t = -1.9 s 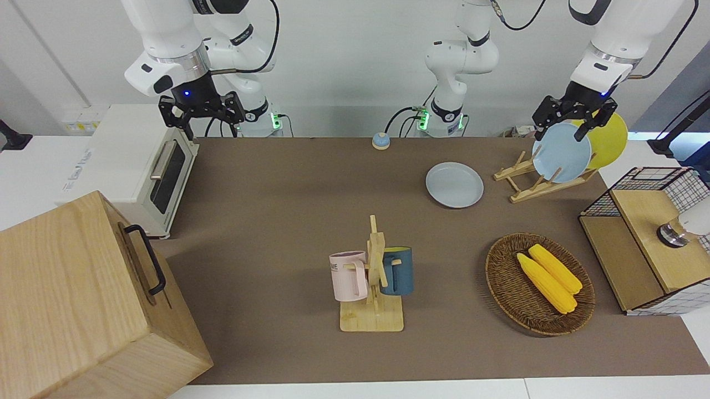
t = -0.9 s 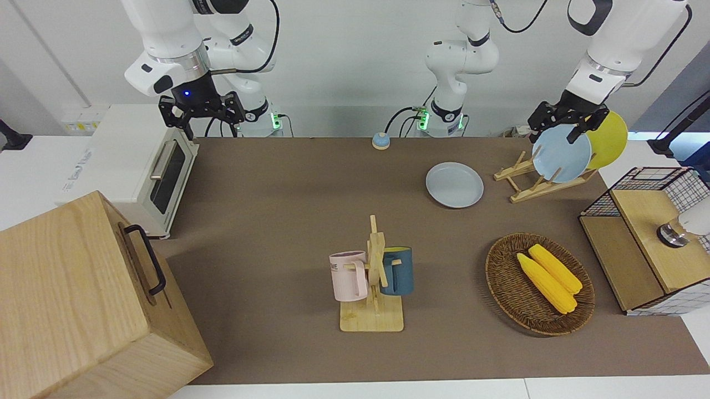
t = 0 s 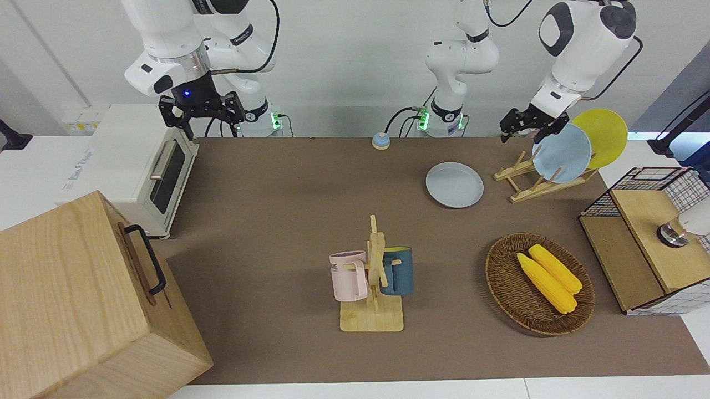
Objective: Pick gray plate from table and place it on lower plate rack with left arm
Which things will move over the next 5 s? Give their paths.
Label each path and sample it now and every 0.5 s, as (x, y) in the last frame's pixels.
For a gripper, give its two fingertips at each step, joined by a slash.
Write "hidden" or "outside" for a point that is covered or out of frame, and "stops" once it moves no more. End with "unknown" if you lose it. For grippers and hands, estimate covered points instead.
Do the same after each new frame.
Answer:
gray plate: (455, 185) (455, 185) (455, 185) (455, 185) (455, 185) (454, 185) (452, 186) (450, 186) (450, 183) (453, 177) (459, 166)
robot's left gripper: (505, 140)/(535, 141) (482, 157)/(509, 158) (469, 168)/(496, 168) (467, 175)/(493, 175) (464, 183)/(490, 182) (461, 187)/(486, 186) (464, 189)/(481, 188) (471, 189)/(473, 189) (471, 189)/(473, 189) (473, 182)/(475, 182) (481, 170)/(483, 170)

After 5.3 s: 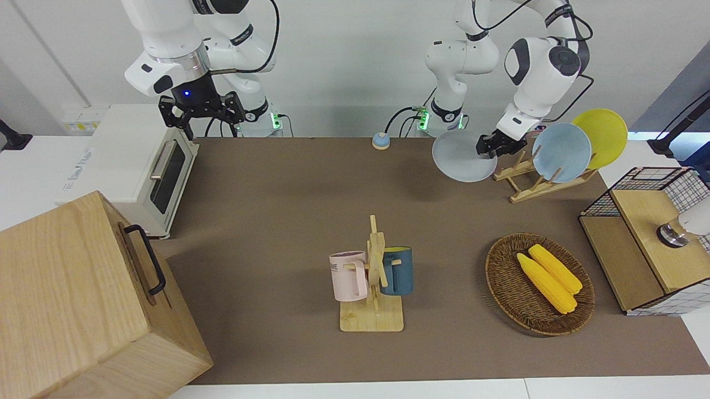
gray plate: (465, 155) (484, 135) (506, 125) (528, 122) (530, 128) (534, 133) (540, 142) (538, 153) (537, 160) (534, 163) (532, 166)
robot's left gripper: (490, 158)/(492, 158) (510, 136)/(512, 136) (534, 124)/(537, 123) (564, 113)/(567, 113) (561, 109)/(564, 108) (565, 111)/(567, 110) (567, 118)/(568, 116) (559, 127)/(561, 125) (557, 132)/(558, 130) (551, 138)/(552, 137) (550, 141)/(550, 139)

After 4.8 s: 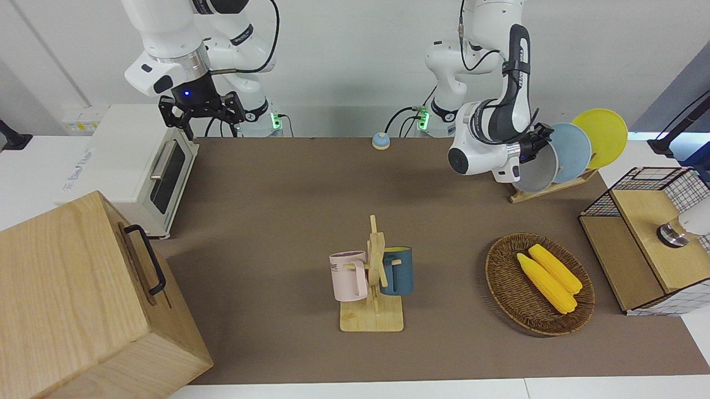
robot's left gripper: (550, 139)/(551, 138) (549, 142)/(549, 141) (541, 151)/(553, 133) (540, 154)/(559, 131) (530, 154)/(555, 131) (497, 156)/(527, 136) (475, 157)/(509, 145) (513, 142)/(545, 134) (522, 120)/(555, 112) (485, 141)/(520, 136) (484, 157)/(519, 154)

